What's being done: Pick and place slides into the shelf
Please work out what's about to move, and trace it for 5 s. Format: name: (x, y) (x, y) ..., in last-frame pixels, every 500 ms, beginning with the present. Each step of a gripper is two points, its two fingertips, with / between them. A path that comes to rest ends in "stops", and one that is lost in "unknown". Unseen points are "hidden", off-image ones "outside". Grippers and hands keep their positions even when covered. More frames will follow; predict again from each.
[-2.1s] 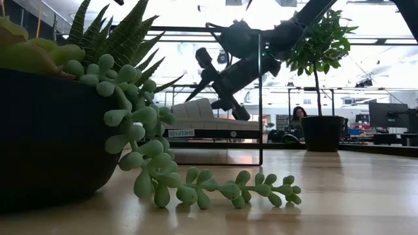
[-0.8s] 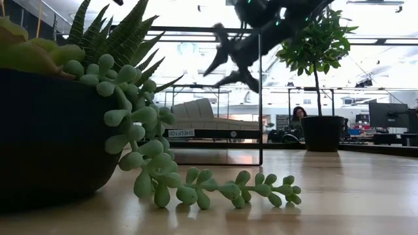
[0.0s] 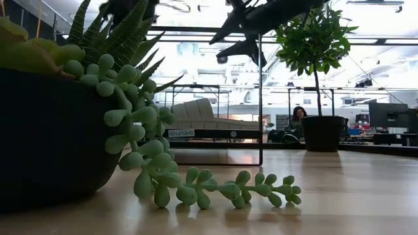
robot's left gripper: (134, 51)/(133, 49) (131, 83)/(130, 81) (101, 120)/(99, 118) (115, 114)/(113, 113) (116, 115)/(114, 114) (116, 115)/(113, 110) (115, 122)/(111, 115) (104, 127)/(101, 120) (102, 126)/(100, 122) (95, 121)/(95, 121) (83, 103)/(83, 103)
robot's right gripper: (209, 45)/(215, 56) (212, 49)/(219, 60) (213, 51)/(219, 61) (214, 53)/(221, 63) (215, 53)/(221, 63) (214, 52)/(221, 63) (214, 52)/(221, 62) (215, 53)/(222, 63) (217, 56)/(224, 66) stops

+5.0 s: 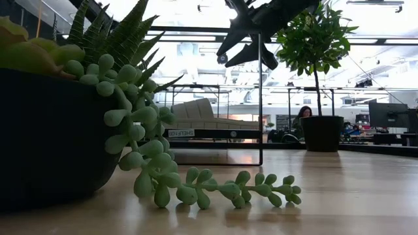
beige slide sandal: hidden hidden (131, 64) (140, 38) (151, 44) (154, 47) (157, 52) stops
robot's left gripper: (83, 103)/(83, 103) (77, 81)/(77, 81) (124, 29)/(124, 29) (131, 4)/(131, 4) (133, 17)/(133, 16) (136, 23)/(136, 23) (139, 31)/(139, 31) stops
robot's right gripper: (217, 56)/(224, 66) (217, 56)/(224, 66) (220, 60)/(228, 70) (224, 19)/(230, 32) outside/(218, 10) outside/(211, 11) (205, 2)/(209, 22) (195, 8)/(199, 28) (192, 10)/(195, 29) (192, 14)/(195, 26) (191, 21)/(194, 32)

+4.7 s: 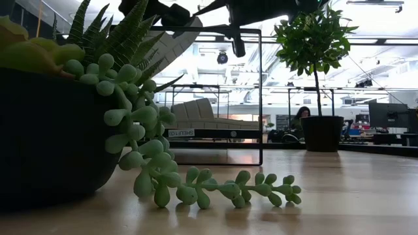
beige slide sandal: (157, 53) (156, 54) (156, 53) (157, 52) (157, 57) (163, 65) (186, 57) (216, 36) (229, 42) (226, 60) (213, 74)
robot's left gripper: (139, 32)/(139, 32) (139, 32)/(139, 32) (140, 32)/(139, 32) (139, 32)/(139, 32) (140, 34)/(140, 34) (147, 41)/(141, 40) outside outside outside outside outside
robot's right gripper: (193, 16)/(195, 28) (191, 19)/(193, 31) (190, 14)/(193, 31) (190, 14)/(193, 31) (192, 22)/(193, 28) (195, 36)/(197, 41) (213, 21)/(214, 25) outside outside outside/(277, 4) (269, 26)/(271, 30)

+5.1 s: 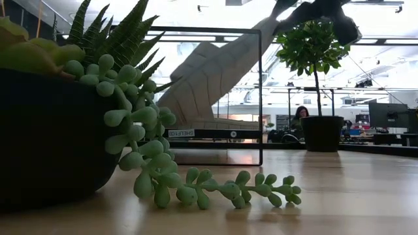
beige slide sandal: (210, 76) (204, 79) (198, 79) (194, 85) (194, 91) (195, 94) (195, 96) (195, 97) (195, 98) stops
robot's right gripper: (268, 27)/(271, 31) (261, 32)/(263, 37) (260, 26)/(262, 30) (250, 46)/(252, 51) (252, 57)/(254, 62) (254, 68)/(257, 72) (255, 71)/(257, 75) (254, 70)/(258, 75) (250, 66)/(261, 82) (251, 70)/(263, 86) (254, 71)/(266, 87)

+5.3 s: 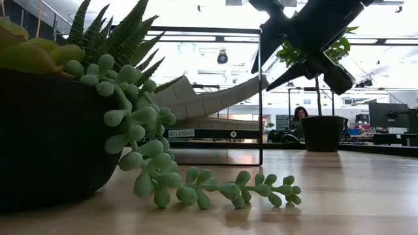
beige slide sandal: (197, 101) (199, 105) (202, 110) stops
robot's right gripper: (253, 76)/(266, 91) (256, 81)/(270, 95) (274, 70)/(289, 83) (285, 67)/(298, 75) (275, 88)/(276, 88) (265, 108)/(265, 108) (259, 126)/(259, 126) (250, 130)/(250, 130) (257, 132)/(257, 132) (262, 86)/(262, 86) outside

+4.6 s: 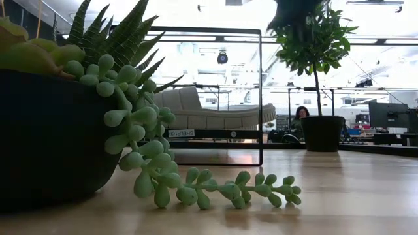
robot's left gripper: outside outside outside outside (120, 19)/(120, 19) (112, 26)/(112, 26) (104, 41)/(104, 41) (101, 50)/(101, 50) (107, 48)/(107, 48) stops
robot's right gripper: (263, 41)/(263, 41) outside outside (302, 7)/(302, 7) (308, 17)/(308, 17) (309, 15)/(309, 15) (308, 16)/(308, 16) (308, 18)/(308, 18) outside outside (310, 21)/(310, 21)

